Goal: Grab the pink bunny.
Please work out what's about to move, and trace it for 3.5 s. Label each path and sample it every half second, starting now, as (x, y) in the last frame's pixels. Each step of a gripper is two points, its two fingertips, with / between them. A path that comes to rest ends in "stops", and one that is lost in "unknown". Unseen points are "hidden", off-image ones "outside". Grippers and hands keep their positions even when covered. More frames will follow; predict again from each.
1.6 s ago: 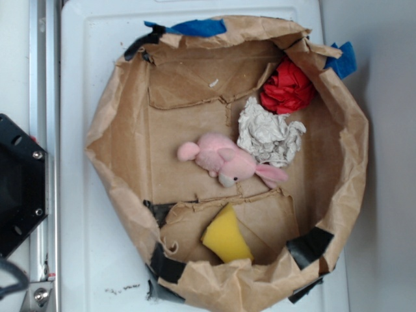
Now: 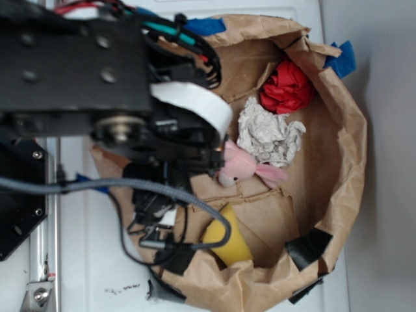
pink plush bunny: (228, 160) (228, 160) (228, 160) (228, 160) (230, 161) (231, 162) (222, 156) (211, 142)
robot's right gripper: (181, 145)/(166, 217) (188, 144)/(174, 213) (218, 127)/(208, 204) (226, 132)/(216, 200) (232, 146)/(219, 203) (234, 154)/(223, 198) (222, 158)/(211, 200) (218, 125)/(220, 180)

